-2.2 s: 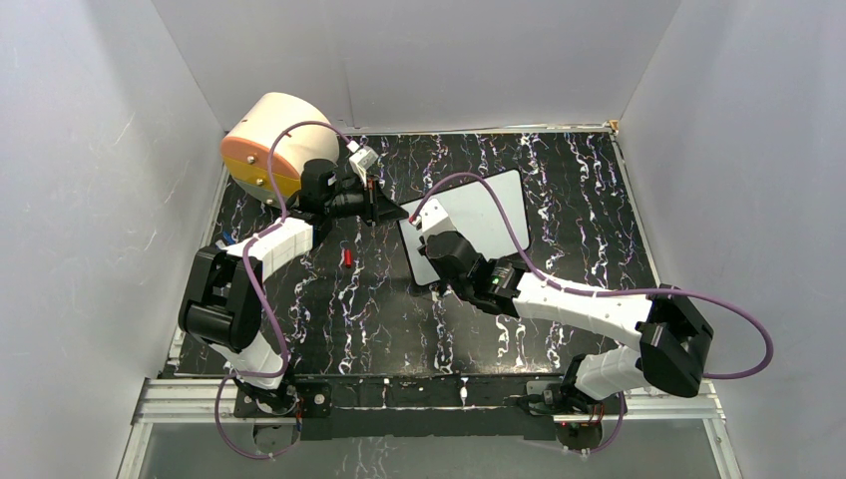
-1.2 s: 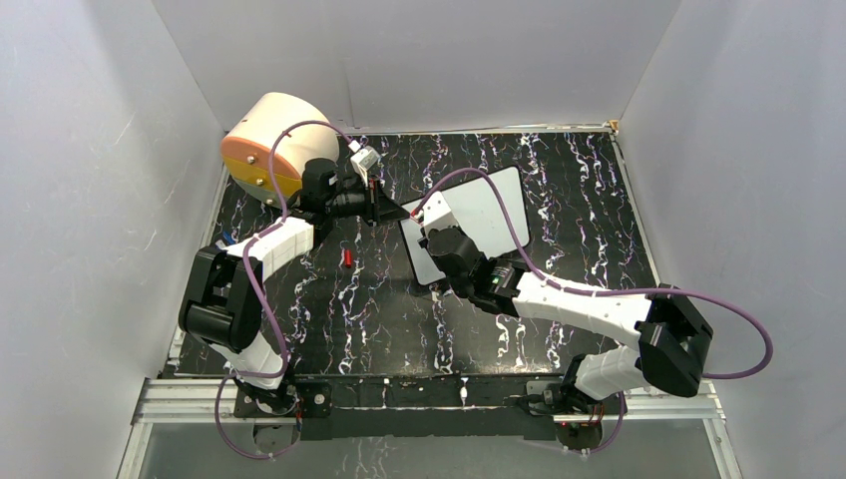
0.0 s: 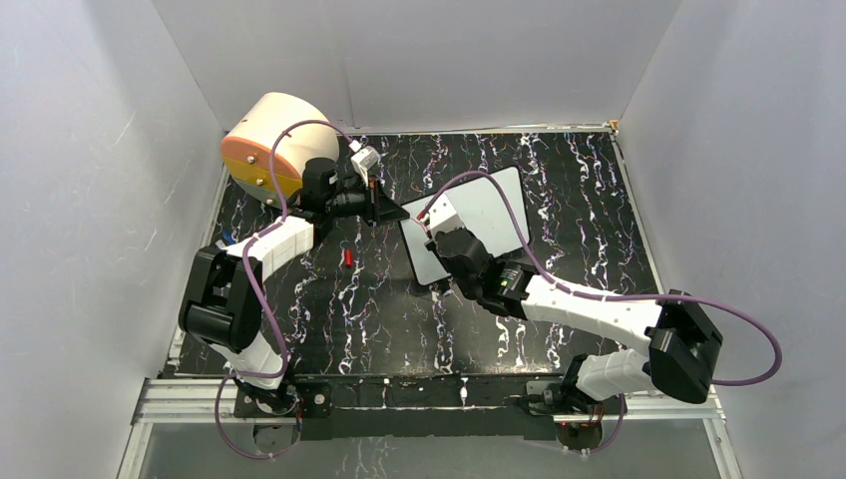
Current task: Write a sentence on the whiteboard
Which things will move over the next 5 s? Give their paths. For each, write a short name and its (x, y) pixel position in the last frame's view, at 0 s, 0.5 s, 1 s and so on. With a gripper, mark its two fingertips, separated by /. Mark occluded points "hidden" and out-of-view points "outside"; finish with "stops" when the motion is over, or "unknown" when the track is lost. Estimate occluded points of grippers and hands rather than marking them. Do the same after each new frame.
white marker with red tip: (432, 239) (432, 239) (432, 239) (432, 238) (433, 240) (434, 240) (434, 238) (436, 236) (437, 236) (445, 232) (451, 229)
robot's right gripper: (444, 236)/(448, 234) (446, 235)/(449, 233) (445, 233)/(448, 231) (445, 233)/(448, 231) (448, 241)/(451, 238) (449, 241)/(453, 239) (451, 235)/(455, 233) (451, 230)/(455, 228) (452, 234)/(456, 232) (455, 238)/(459, 236) (460, 223)/(464, 221)

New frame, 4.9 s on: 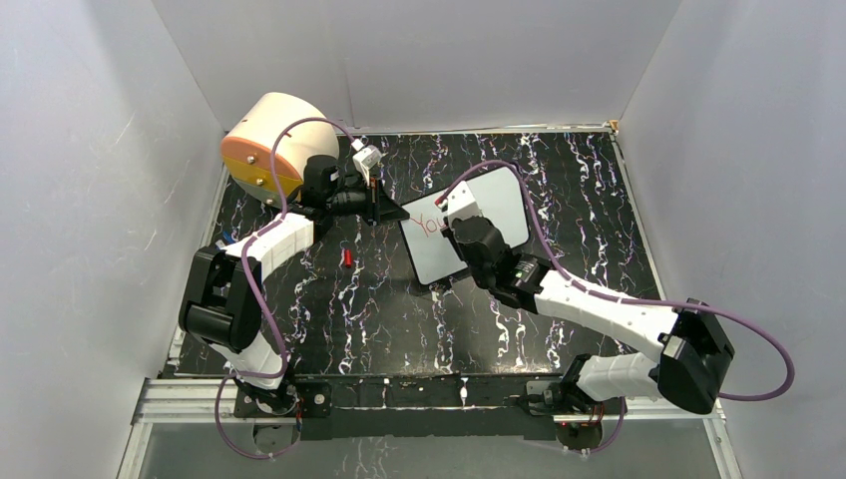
white marker with red tip: (451, 229) (449, 228) (447, 227) (451, 224) (456, 222) (455, 222) (456, 223) (457, 229) (459, 226) (462, 221) (465, 217)

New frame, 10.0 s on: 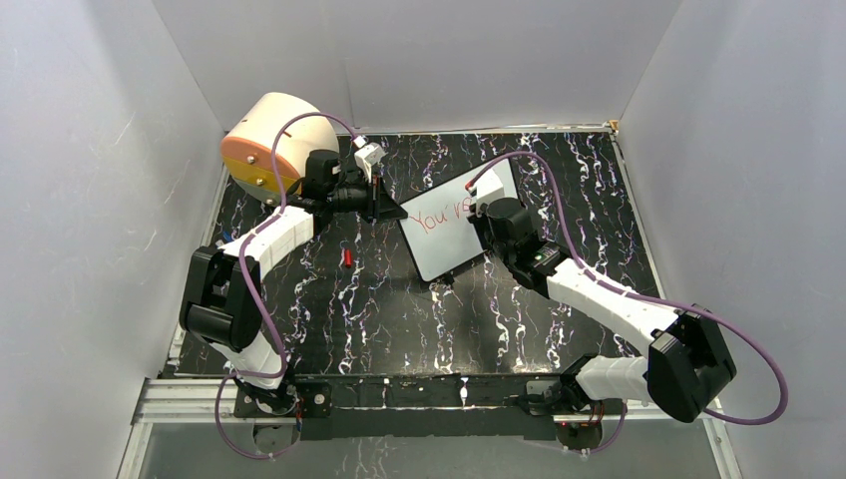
white marker with red tip: (476, 214) (482, 217) (478, 222) (471, 229) (464, 236) (460, 242) (454, 250) (477, 234) (499, 213) (503, 203) (504, 199)
robot's left gripper: (406, 214)/(407, 215) (405, 210)/(407, 211) (396, 203)/(406, 207) (387, 214)/(399, 216) (396, 226)/(407, 228) (407, 232)/(409, 232) stops
robot's right gripper: (480, 220)/(484, 219) (482, 219)/(486, 218) (477, 221)/(480, 220) (468, 229)/(471, 227) (463, 236)/(466, 233) (457, 242)/(460, 240) (450, 251)/(453, 249) (476, 235)/(479, 233) (503, 211)/(507, 209) (501, 205)/(505, 204) (502, 201)/(506, 200)

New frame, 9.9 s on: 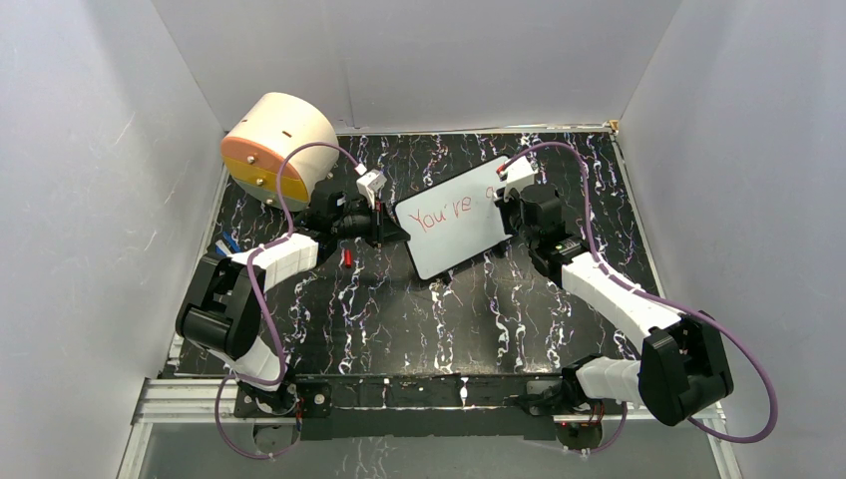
white marker with red tip: (502, 200) (503, 201) (506, 202) (505, 204) (503, 205) (503, 205) (503, 204) (503, 204) (492, 216) (474, 238) (448, 261)
robot's right gripper: (503, 205)/(506, 204) (505, 206)/(509, 205) (507, 206)/(510, 205) (502, 208)/(505, 207) (501, 209)/(505, 208) (500, 210)/(504, 209) (501, 207)/(505, 206) (503, 206)/(507, 205) (492, 214)/(496, 213) (471, 238)/(474, 236) (449, 262)/(452, 260)

